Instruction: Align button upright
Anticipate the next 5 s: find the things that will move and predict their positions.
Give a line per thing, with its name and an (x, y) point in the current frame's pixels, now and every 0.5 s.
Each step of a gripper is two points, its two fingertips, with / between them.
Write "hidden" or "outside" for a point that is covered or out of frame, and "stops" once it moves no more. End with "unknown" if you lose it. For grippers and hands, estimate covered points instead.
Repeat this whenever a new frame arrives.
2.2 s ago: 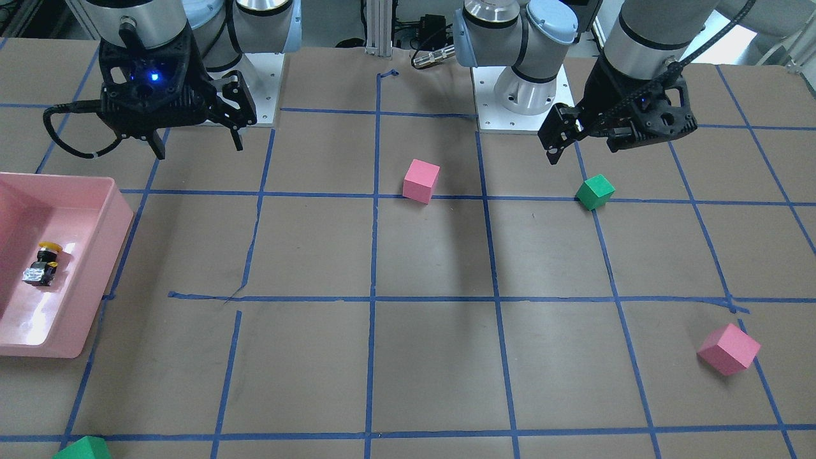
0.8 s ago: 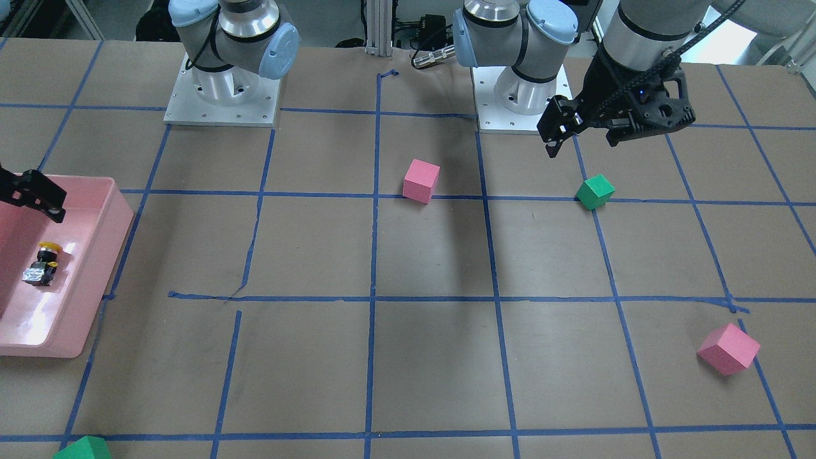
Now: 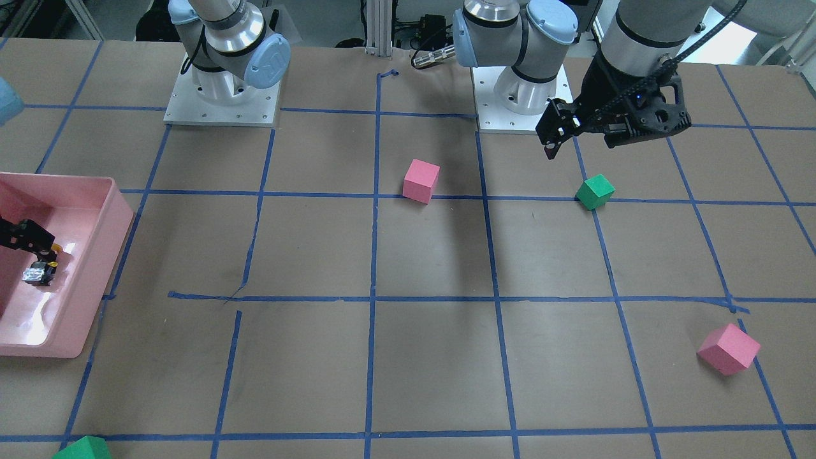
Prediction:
robot's right gripper: (58, 250)/(9, 248) (70, 251)/(23, 249) (73, 251)/(26, 249) (73, 253)/(27, 251) (76, 264)/(31, 262) (79, 272)/(35, 270) (81, 272)/(38, 270) (77, 272)/(46, 271) (62, 270)/(61, 270) (57, 268)/(56, 268) (41, 263)/(40, 263)

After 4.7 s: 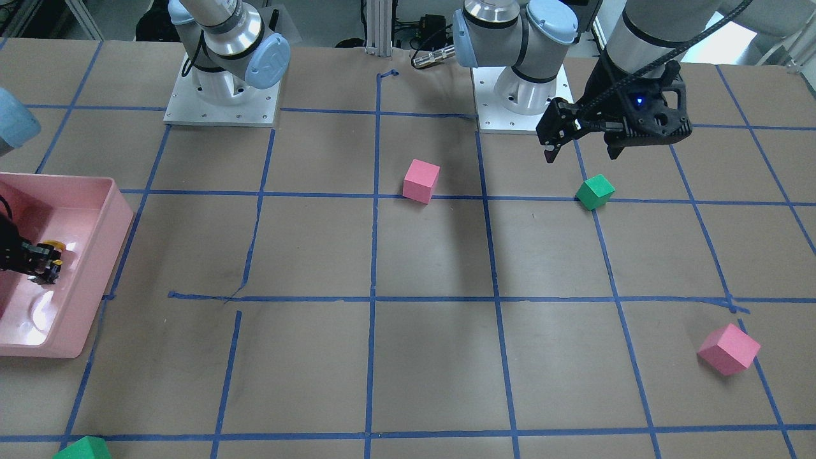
robot's right gripper: (50, 266)/(49, 266) (38, 263)/(38, 263) (58, 268)/(38, 268) (66, 275)/(37, 275) (72, 277)/(42, 276) (78, 274)/(35, 274) (72, 270)/(24, 269) (76, 269)/(30, 267) (84, 267)/(39, 264) (77, 274)/(31, 272) (75, 277)/(29, 274)

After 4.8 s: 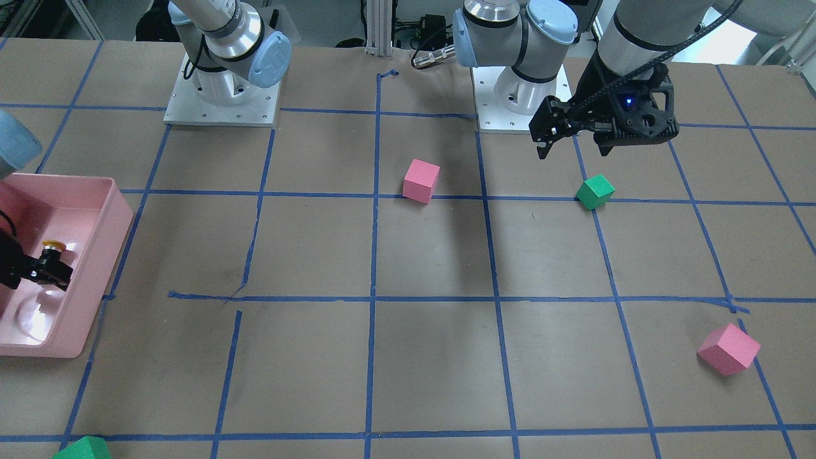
yellow-capped black push button: (47, 263) (47, 263) (52, 262) (59, 261) (58, 255) (53, 247) (49, 239) hidden hidden hidden hidden
robot's right gripper: (75, 279)/(29, 275) (77, 274)/(30, 271) (78, 273)/(34, 270) (76, 270)/(55, 269) (71, 265)/(51, 263) (58, 254)/(37, 253) (41, 251)/(15, 252) (155, 260)/(129, 259) (304, 298)/(281, 297) (386, 294)/(366, 296) (391, 287)/(371, 289)

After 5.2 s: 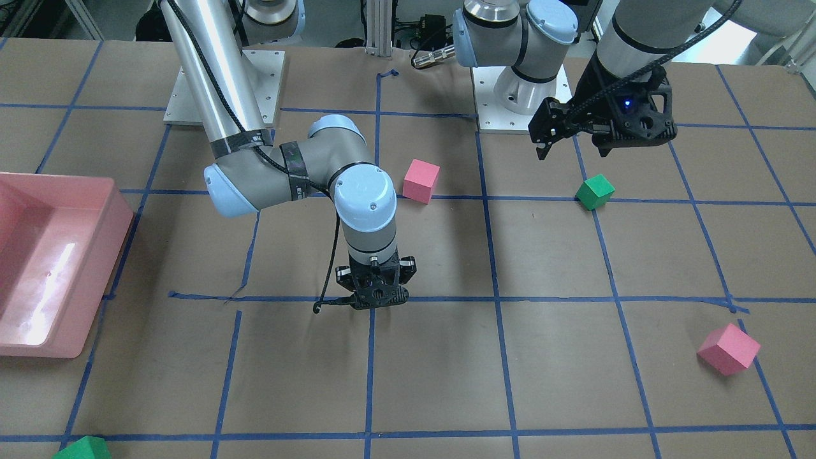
robot's left gripper: (599, 154)/(543, 156) (603, 154)/(546, 157) (614, 160)/(556, 164) (613, 178)/(559, 184) (574, 206)/(521, 207) (510, 227)/(457, 228) (449, 225)/(399, 226) (422, 231)/(375, 231) (401, 245)/(356, 242) (396, 255)/(354, 251) (394, 261)/(354, 257)
robot's right gripper: (390, 284)/(371, 287) (394, 282)/(373, 285) (395, 276)/(351, 281) (288, 225)/(228, 229) (256, 166)/(192, 170) stops

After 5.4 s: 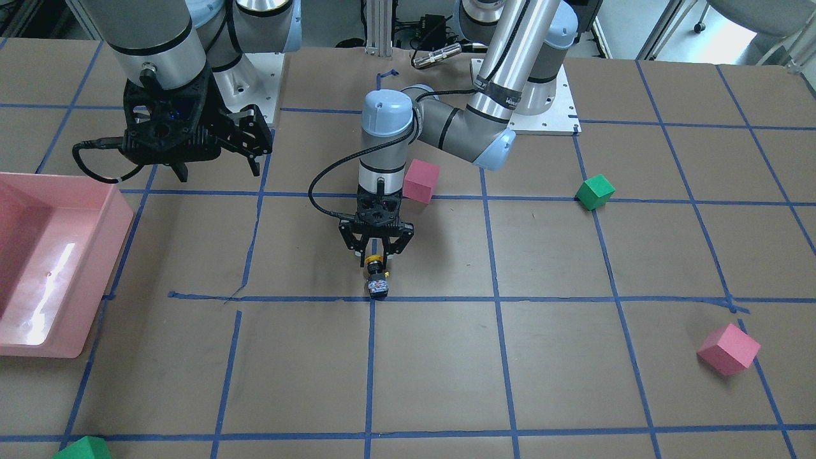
yellow-capped black push button: (376, 277) (380, 278) (383, 280) (383, 277) (379, 270) (375, 262) (369, 257) stops
robot's left gripper: (385, 265)/(361, 262) (380, 268)/(361, 266) (380, 266)/(361, 268) (383, 263)/(366, 270) (373, 256)/(361, 268) (374, 250)/(365, 263) (363, 240)/(354, 254) (360, 237)/(351, 251) (362, 239)/(353, 252) (374, 235)/(356, 262) (422, 257)/(403, 288)

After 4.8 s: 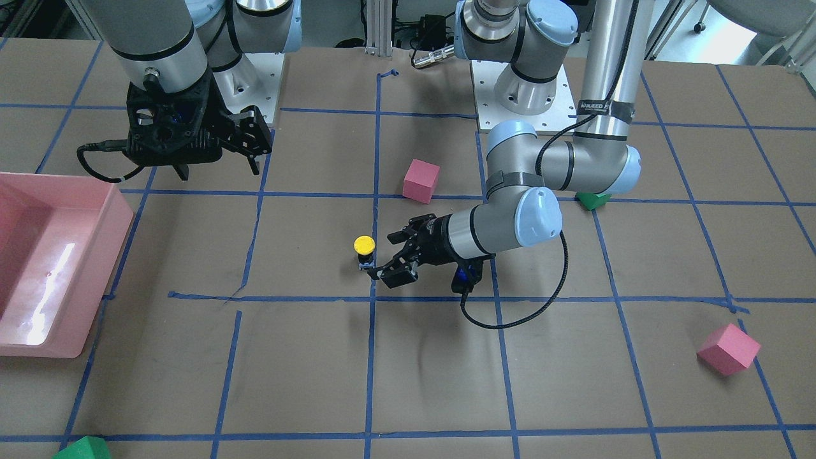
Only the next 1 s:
robot's left gripper: (403, 247)/(385, 280) (484, 269)/(448, 290) (597, 218)/(539, 229)

